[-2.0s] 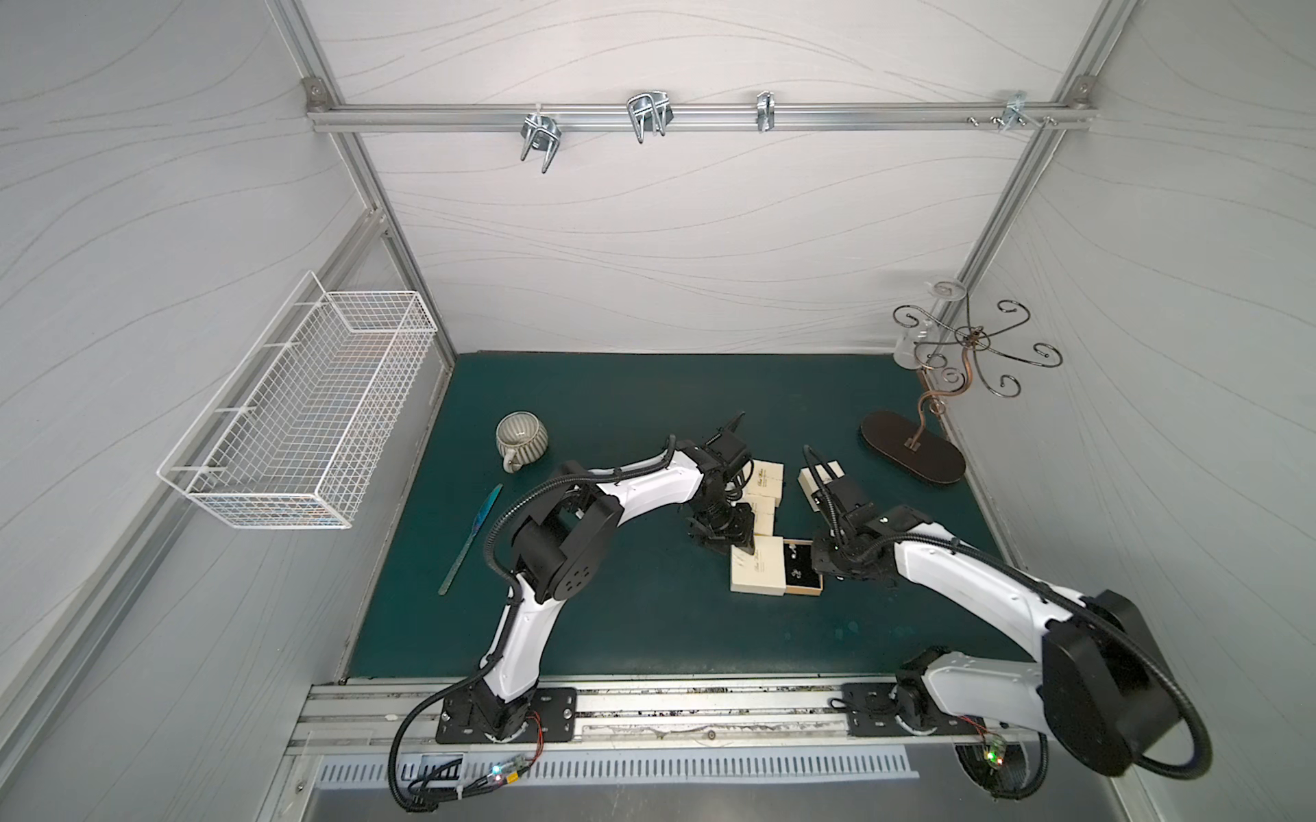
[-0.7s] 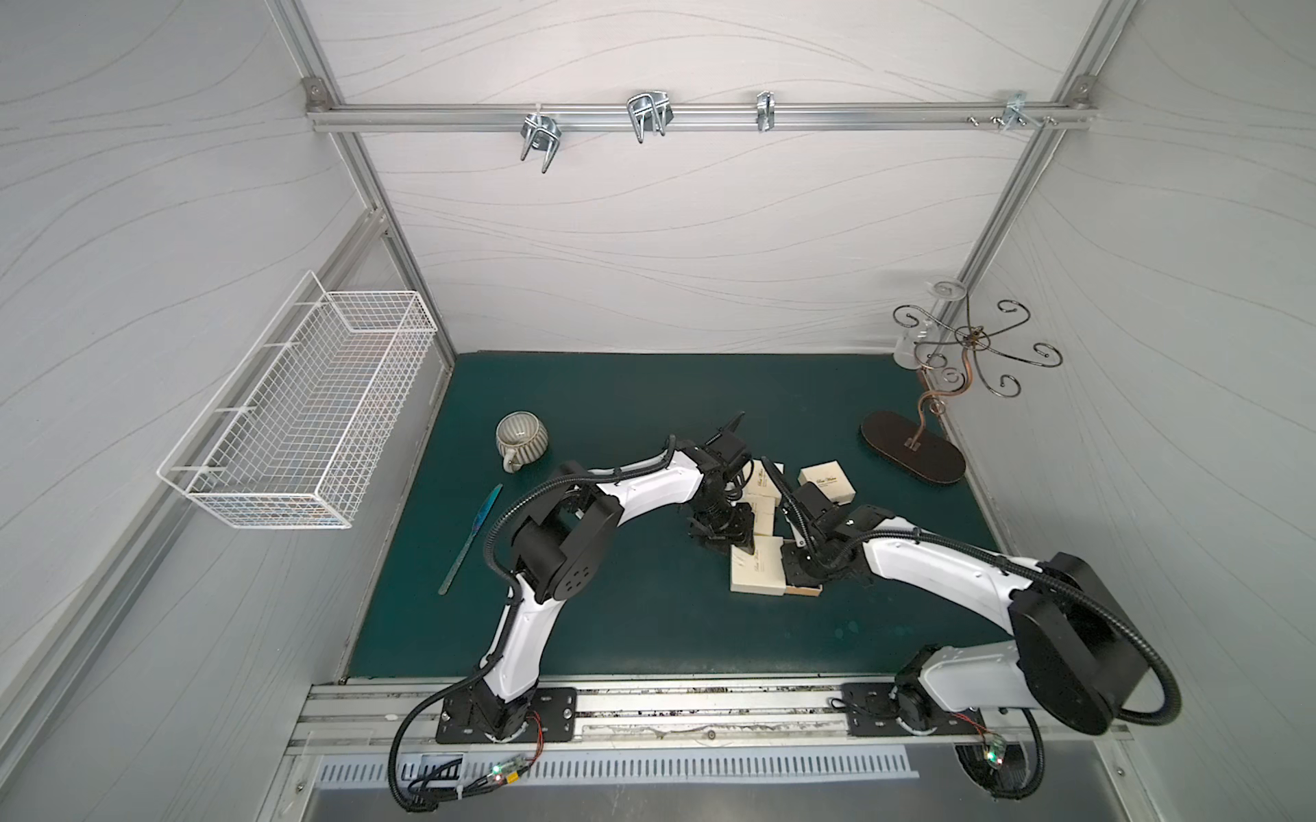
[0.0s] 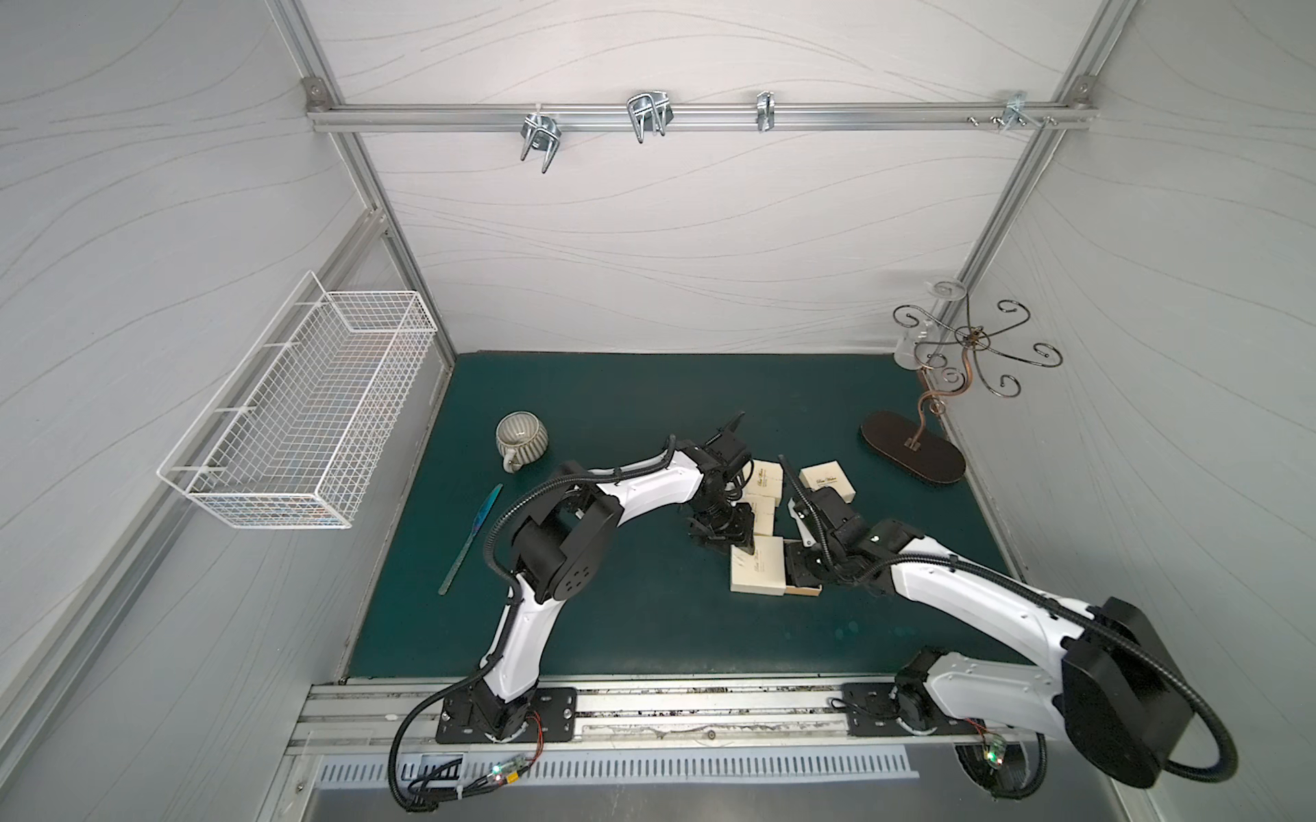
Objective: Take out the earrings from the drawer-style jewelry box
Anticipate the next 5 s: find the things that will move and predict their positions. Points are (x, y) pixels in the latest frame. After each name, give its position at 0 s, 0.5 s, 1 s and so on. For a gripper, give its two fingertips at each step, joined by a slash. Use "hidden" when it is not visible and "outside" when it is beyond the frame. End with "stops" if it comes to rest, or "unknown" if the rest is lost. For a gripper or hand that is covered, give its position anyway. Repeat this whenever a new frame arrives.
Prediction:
right gripper: (800, 577)/(798, 569) (796, 583)/(794, 575) (794, 584)/(792, 575) (809, 579)/(807, 569) (824, 573)/(822, 561) (815, 574)/(813, 562) (804, 575)/(802, 565) (808, 570)/(806, 562) (826, 564)/(824, 555) (831, 565)/(829, 554) (808, 562)/(806, 552)

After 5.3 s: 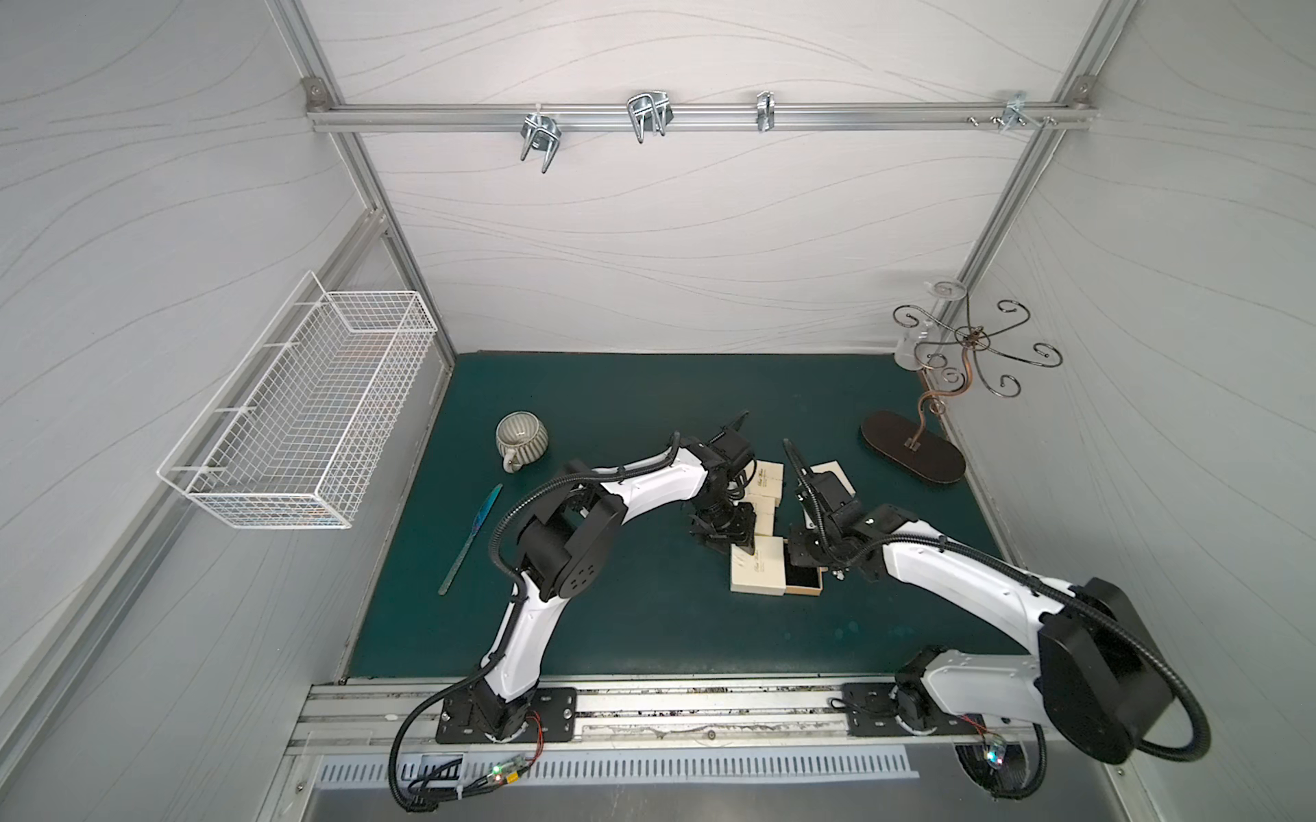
right gripper: (794, 561)/(792, 551) (787, 565)/(786, 557) (787, 565)/(786, 557) (812, 562)/(810, 553) (841, 563)/(839, 551) (850, 565)/(848, 552) (824, 564)/(822, 553) (811, 563)/(809, 553) (824, 567)/(822, 555) stops

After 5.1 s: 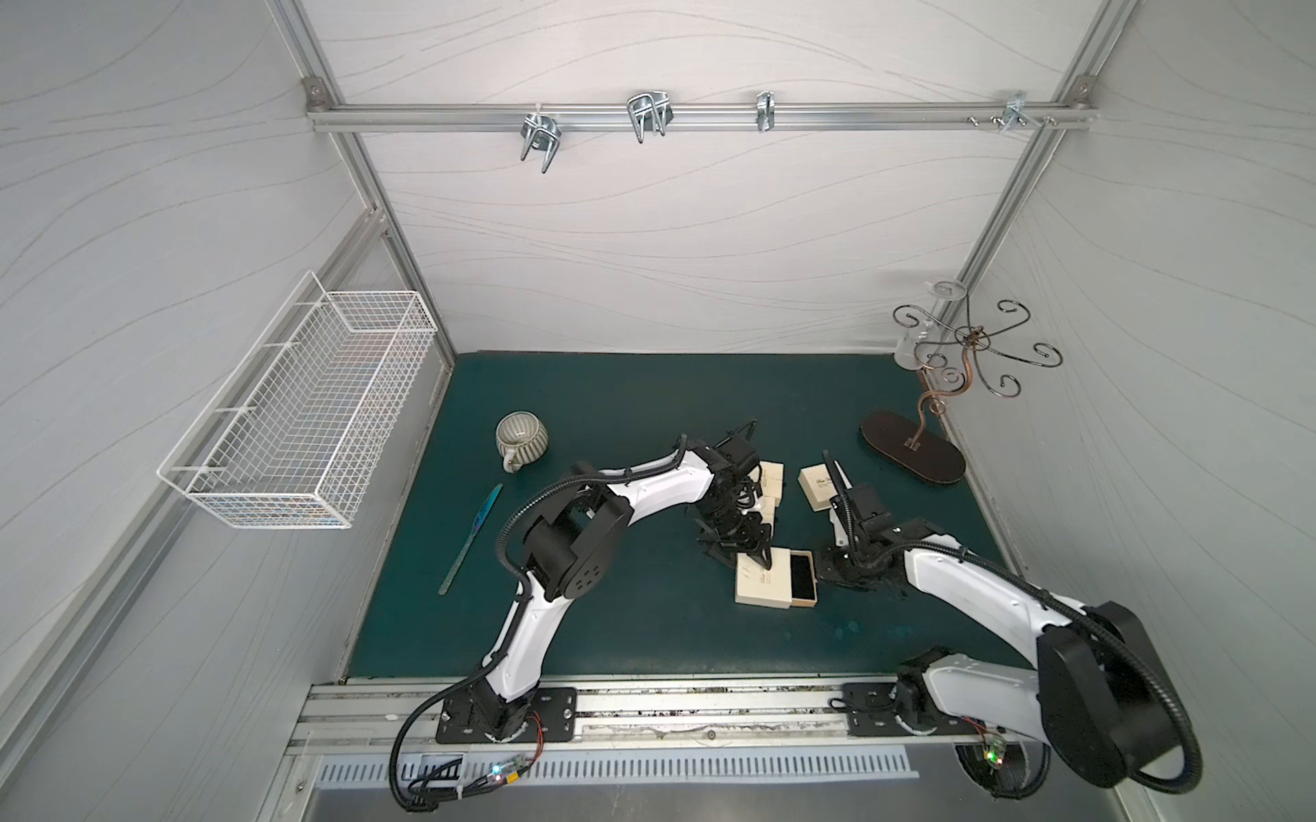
large cream drawer-style jewelry box: (775, 577) (767, 579) (765, 577) (763, 578) (758, 579) (750, 578) (727, 563) (713, 553) stops
left gripper: (767, 569)/(771, 549) (764, 569)/(768, 549) (759, 576)/(763, 555) (754, 587)/(758, 566) (756, 589)/(760, 569) (753, 590)/(759, 569) (731, 577)/(737, 556) (704, 540)/(710, 516) (681, 503)/(685, 466) (627, 500)/(632, 462) (573, 497)/(580, 458)
right gripper: (818, 575)/(818, 563) (805, 579)/(805, 566) (801, 577)/(801, 564) (800, 577)/(800, 565) (795, 581)/(795, 568) (784, 582)/(784, 569) (757, 560)/(755, 548) (763, 537)/(763, 518) (820, 512)/(825, 479) (826, 507)/(829, 476) (831, 503)/(833, 474)

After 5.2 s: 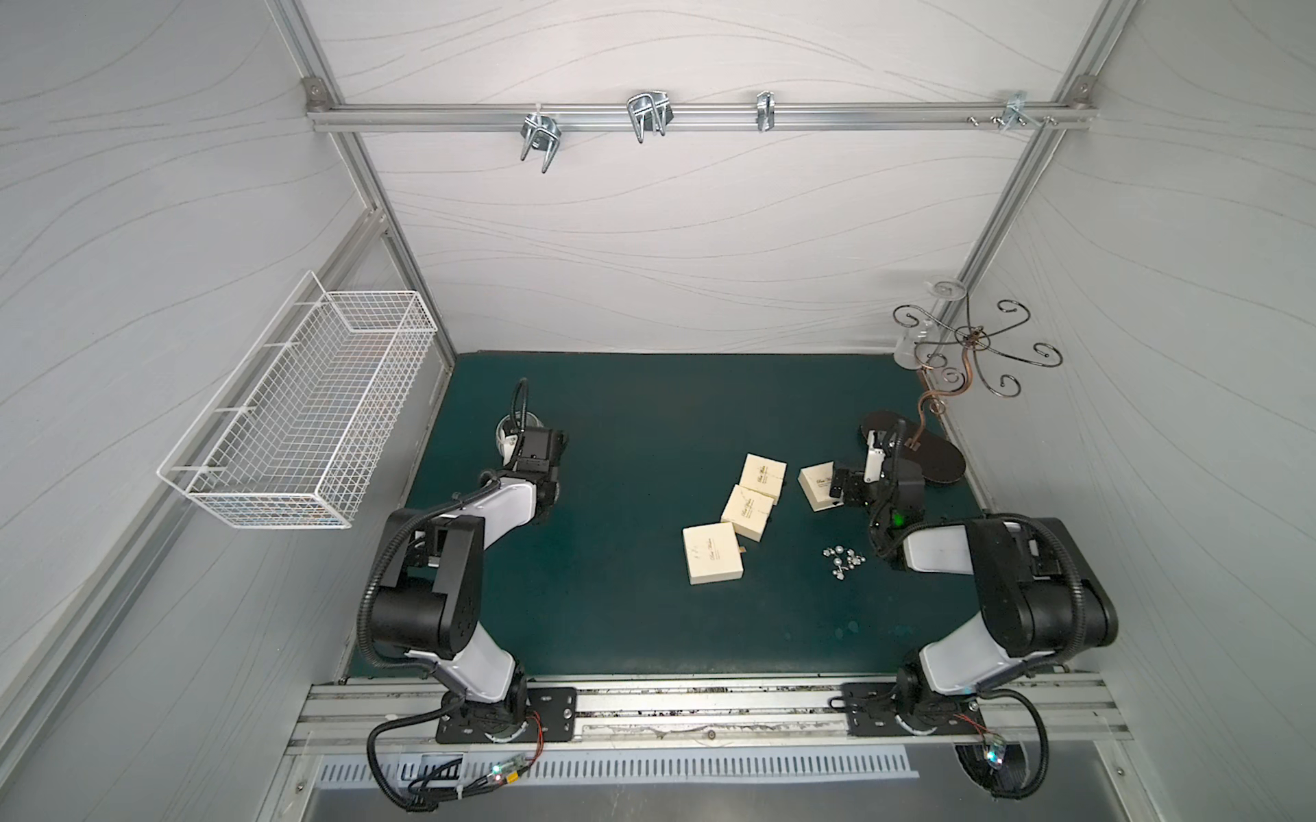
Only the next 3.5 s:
left gripper: (551, 495)/(559, 456) (552, 506)/(559, 482) stops

